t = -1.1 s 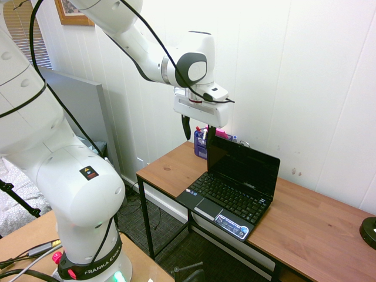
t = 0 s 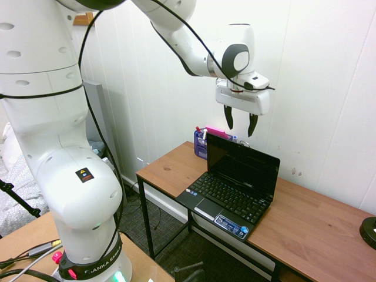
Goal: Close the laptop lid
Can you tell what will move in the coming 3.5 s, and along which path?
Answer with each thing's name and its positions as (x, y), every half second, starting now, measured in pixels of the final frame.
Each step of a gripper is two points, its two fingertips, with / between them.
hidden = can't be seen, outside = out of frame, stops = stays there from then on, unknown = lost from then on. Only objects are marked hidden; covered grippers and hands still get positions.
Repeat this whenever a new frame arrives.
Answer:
black laptop lid: (242, 166) (242, 166) (242, 166) (242, 166) (240, 169) (234, 179) (226, 194) (225, 202)
robot gripper: (231, 129)/(249, 137) (238, 136)/(249, 141) (245, 142)/(250, 145) (243, 149)/(245, 149) (234, 155)/(236, 156) (222, 168)/(224, 168) (211, 187)/(212, 188) (208, 193)/(209, 194)

